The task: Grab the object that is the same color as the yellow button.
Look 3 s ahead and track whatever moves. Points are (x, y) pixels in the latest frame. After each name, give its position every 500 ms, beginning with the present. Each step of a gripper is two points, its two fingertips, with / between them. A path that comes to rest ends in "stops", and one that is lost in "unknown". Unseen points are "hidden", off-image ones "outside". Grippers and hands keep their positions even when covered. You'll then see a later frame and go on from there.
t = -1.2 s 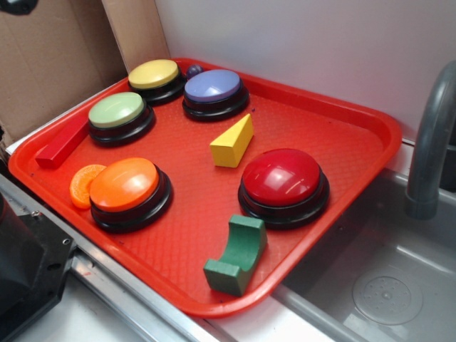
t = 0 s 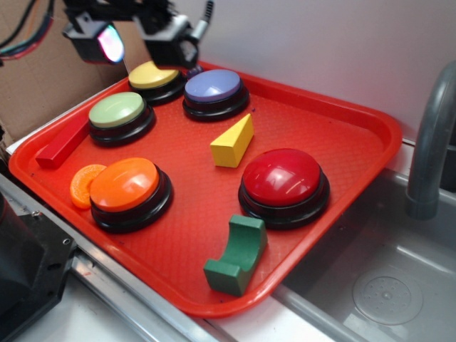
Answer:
yellow wedge block: (232, 143) (232, 143) (232, 143) (230, 143) (214, 137) (188, 85) (132, 9)
robot's right gripper: (119, 67)/(177, 68) (172, 105)/(230, 98) (191, 142)/(246, 140) (203, 156)/(252, 152) (211, 154)/(240, 153) (187, 92)/(214, 99) (139, 13)/(163, 20)

